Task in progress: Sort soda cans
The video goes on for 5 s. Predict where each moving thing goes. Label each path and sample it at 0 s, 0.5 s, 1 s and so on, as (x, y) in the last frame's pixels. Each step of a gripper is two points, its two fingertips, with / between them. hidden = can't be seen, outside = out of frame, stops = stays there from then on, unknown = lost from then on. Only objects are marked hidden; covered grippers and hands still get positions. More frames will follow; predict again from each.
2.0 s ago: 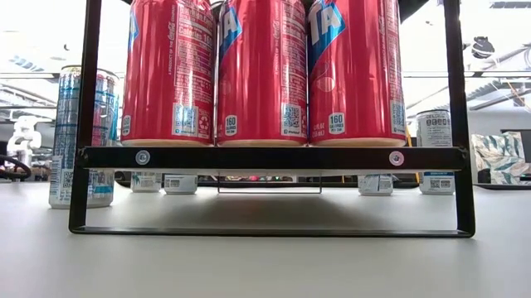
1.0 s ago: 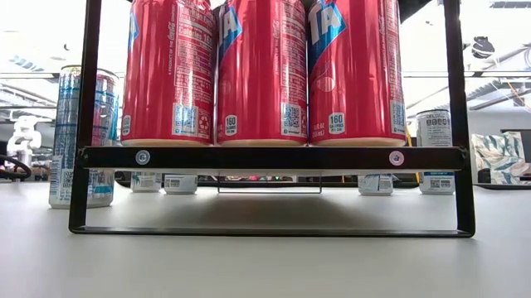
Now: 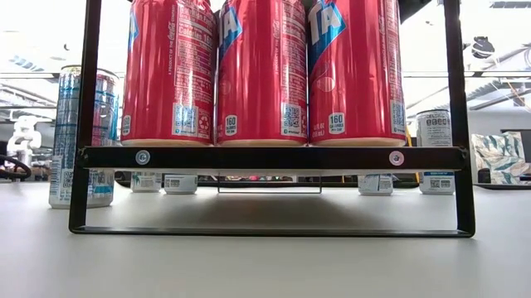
right gripper: outside outside outside outside outside outside (158, 79)/(216, 79) (148, 95)/(203, 95) (134, 120)/(185, 120) (130, 141)/(176, 141) (128, 150)/(172, 150)

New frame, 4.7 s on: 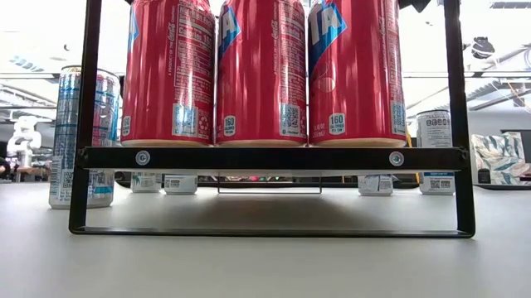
right gripper: (128, 149)/(173, 149) (128, 151)/(171, 151) (130, 153)/(167, 153) (133, 153)/(163, 153) (133, 150)/(163, 150) (152, 108)/(183, 108) outside outside outside outside outside

